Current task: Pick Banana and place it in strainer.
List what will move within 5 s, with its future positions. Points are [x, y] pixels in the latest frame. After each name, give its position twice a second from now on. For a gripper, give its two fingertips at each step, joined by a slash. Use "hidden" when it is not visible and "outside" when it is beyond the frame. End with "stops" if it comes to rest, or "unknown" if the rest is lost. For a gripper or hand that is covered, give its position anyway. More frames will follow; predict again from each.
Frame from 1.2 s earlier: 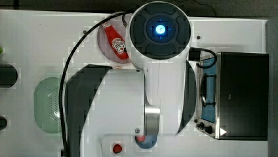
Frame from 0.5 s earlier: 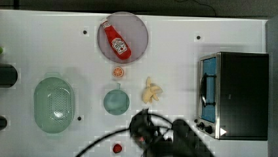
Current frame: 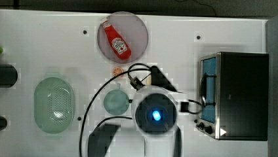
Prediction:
yellow peeled toy banana: [151, 91] [151, 91] [151, 91] [151, 91] hidden hidden hidden [107, 81] [48, 102] [51, 120] [54, 119]
gripper: [156, 106]/[140, 87] [154, 108]/[142, 92] [153, 100]/[142, 86] [151, 101]/[142, 90] [144, 95]/[139, 88] [147, 94]/[141, 87] [148, 95]/[140, 86] [106, 92]/[94, 83] [39, 120]/[29, 113] [42, 129]/[37, 119] [45, 127]/[40, 107]

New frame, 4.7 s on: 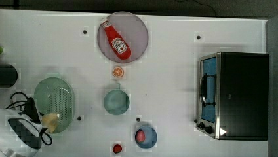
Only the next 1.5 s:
yellow peeled toy banana: [50, 122] [57, 116] hidden [59, 114]
gripper: [41, 128]/[37, 115] [42, 125]/[37, 104] [69, 109]/[58, 87] [156, 103]/[141, 78]

